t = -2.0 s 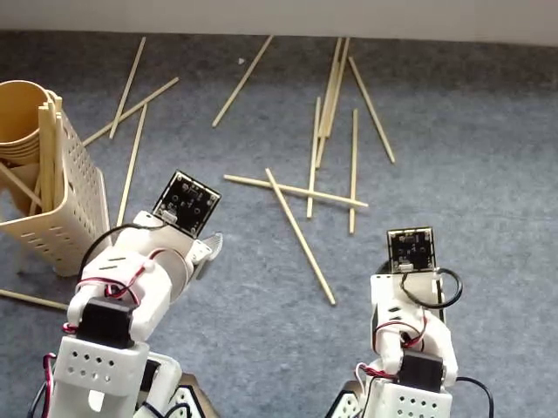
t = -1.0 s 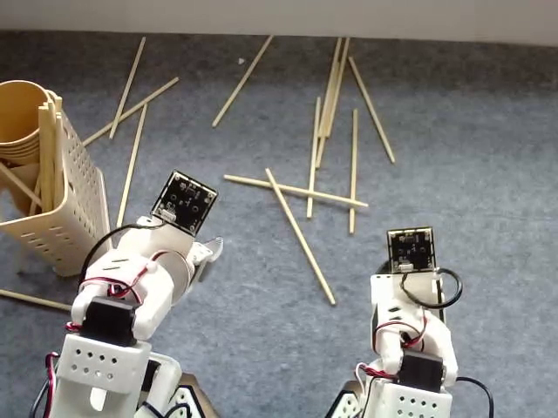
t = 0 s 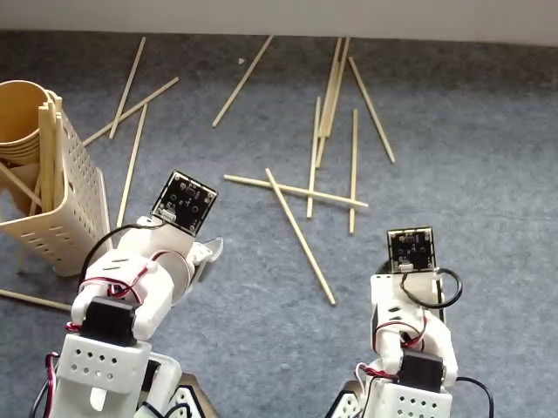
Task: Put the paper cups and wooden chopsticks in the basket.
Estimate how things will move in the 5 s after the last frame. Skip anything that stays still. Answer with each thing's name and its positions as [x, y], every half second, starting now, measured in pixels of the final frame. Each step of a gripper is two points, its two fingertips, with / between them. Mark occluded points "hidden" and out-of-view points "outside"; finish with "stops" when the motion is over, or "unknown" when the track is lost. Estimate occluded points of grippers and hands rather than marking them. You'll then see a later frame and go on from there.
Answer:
wooden chopstick: [300, 236] [300, 236] [300, 236] [300, 236] [300, 236] [300, 236] [322, 219] [344, 202] [361, 185] [294, 159] [222, 137]
wooden chopstick: [296, 191] [296, 191] [296, 191] [296, 191] [296, 191] [296, 191] [297, 191] [299, 192] [300, 191] [244, 184] [185, 178]
left gripper: [199, 231]/[221, 239] [199, 231]/[221, 239] [199, 231]/[221, 239] [180, 207]/[215, 217] [201, 170]/[227, 185] [266, 163]/[277, 192] [276, 171]/[284, 193] [286, 178]/[291, 194] [295, 184]/[296, 194] [246, 170]/[251, 178] [189, 154]/[200, 165]

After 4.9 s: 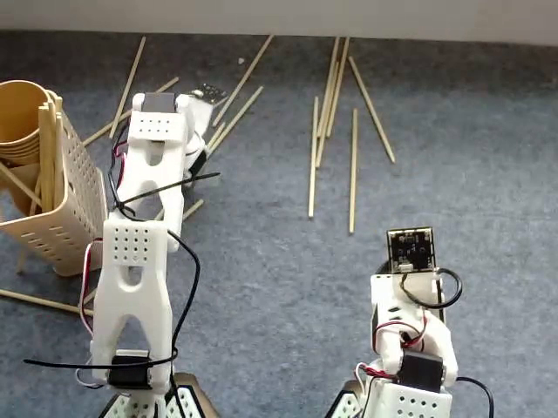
wooden chopstick: [141, 253] [141, 253] [141, 253] [151, 224] [171, 197] [187, 193] stops
left gripper: [194, 157]/[201, 163] [171, 144]/[195, 172] [164, 187]/[183, 230] [174, 181]/[187, 204] [192, 168]/[202, 178] [198, 153]/[217, 173] [167, 202]/[192, 240] [88, 270]/[112, 303] [64, 278]/[89, 309] [42, 289]/[65, 316] [39, 269]/[69, 308]

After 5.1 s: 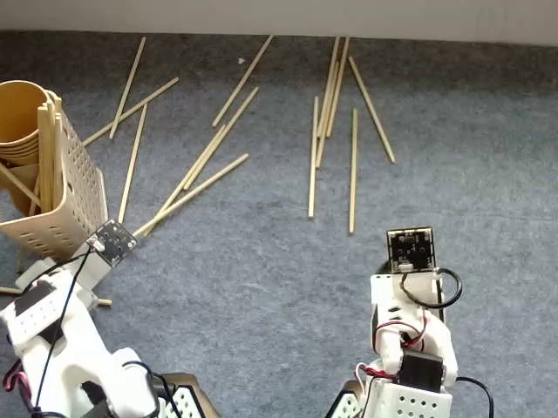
wooden chopstick: [43, 294] [42, 295] [43, 291] [44, 289] [46, 290] [47, 290] [47, 287] [47, 286] stops
left gripper: [39, 264]/[71, 305] [54, 279]/[80, 309] [75, 257]/[94, 301] [68, 255]/[90, 299] [43, 267]/[75, 302] [18, 278]/[61, 304] [52, 260]/[78, 301] [82, 262]/[98, 300] [102, 251]/[114, 289] [140, 211]/[157, 242] [178, 171]/[201, 196]

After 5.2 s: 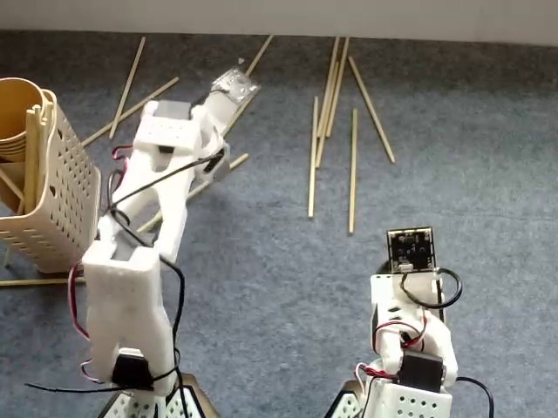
wooden chopstick: [221, 138] [227, 141] [233, 144] [232, 133] [210, 82] hidden hidden hidden hidden hidden hidden
wooden chopstick: [185, 180] [189, 182] [192, 183] [189, 176] [157, 157] [128, 212] [121, 222] [114, 232] stops
wooden chopstick: [187, 197] [190, 190] [193, 183] [195, 178] hidden hidden hidden hidden hidden hidden hidden
left gripper: [194, 155]/[218, 178] [199, 158]/[217, 175] [204, 161]/[216, 173] [202, 154]/[210, 161] [160, 100]/[168, 106] [74, 39]/[84, 44] outside outside outside outside [10, 135]/[21, 142]

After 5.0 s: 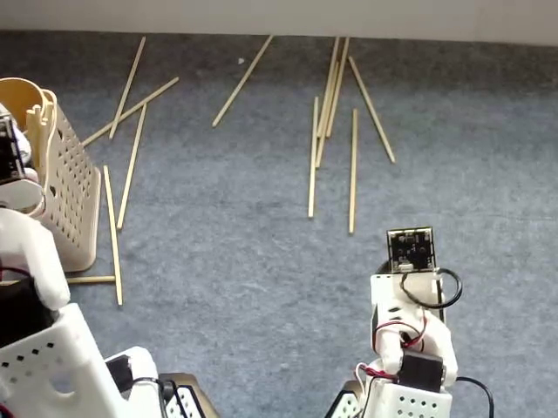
left gripper: [10, 135]/[21, 142] [2, 102]/[13, 107] [13, 129]/[28, 131] [21, 150]/[40, 151] [82, 155]/[107, 158] [160, 162]/[183, 168] [231, 190]/[243, 199] [244, 209]/[255, 216] [205, 177]/[220, 183] [166, 145]/[186, 151] outside
right gripper: [397, 266]/[408, 266] [397, 266]/[408, 266] [397, 266]/[408, 266] [397, 266]/[408, 266] [397, 266]/[408, 266] [397, 266]/[408, 266] [397, 266]/[408, 266] [394, 266]/[406, 266] [388, 268]/[399, 267] [382, 270]/[393, 269] [379, 271]/[391, 269]

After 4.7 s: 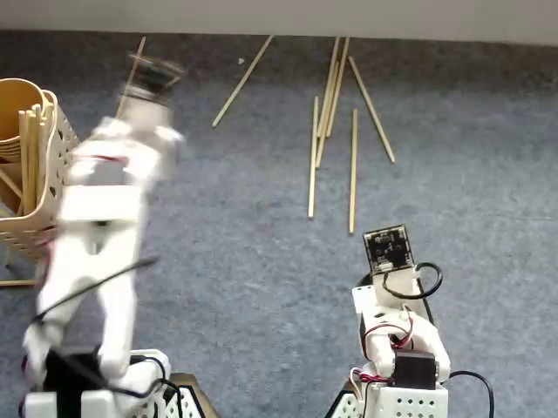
wooden chopstick: [24, 170] [21, 171] [20, 171] [36, 166] [75, 141] [111, 96] [248, 127] [232, 159] [264, 166] [242, 171] [230, 171]
wooden chopstick: [31, 169] [30, 169] [30, 170] [42, 165] [80, 142] [116, 98] [253, 129] [236, 159] [268, 168] [246, 173] [234, 173]
beige perforated basket: [41, 184] [41, 184] [41, 184] [46, 181] [64, 163] [87, 118] [224, 148] [220, 170] [244, 172] [225, 179] [216, 180]
stack of brown paper cups: [17, 132] [17, 132] [17, 132] [26, 127] [61, 99] [98, 44] [251, 76] [229, 115] [266, 119] [244, 123] [231, 123]
left gripper: [150, 132]/[172, 138] outside outside [4, 183]/[17, 192] [25, 157]/[42, 159] [54, 113]/[68, 116] [190, 135]/[202, 139] [188, 165]/[201, 169] [214, 160]/[226, 165] [182, 138]/[209, 143] [113, 110]/[162, 110]

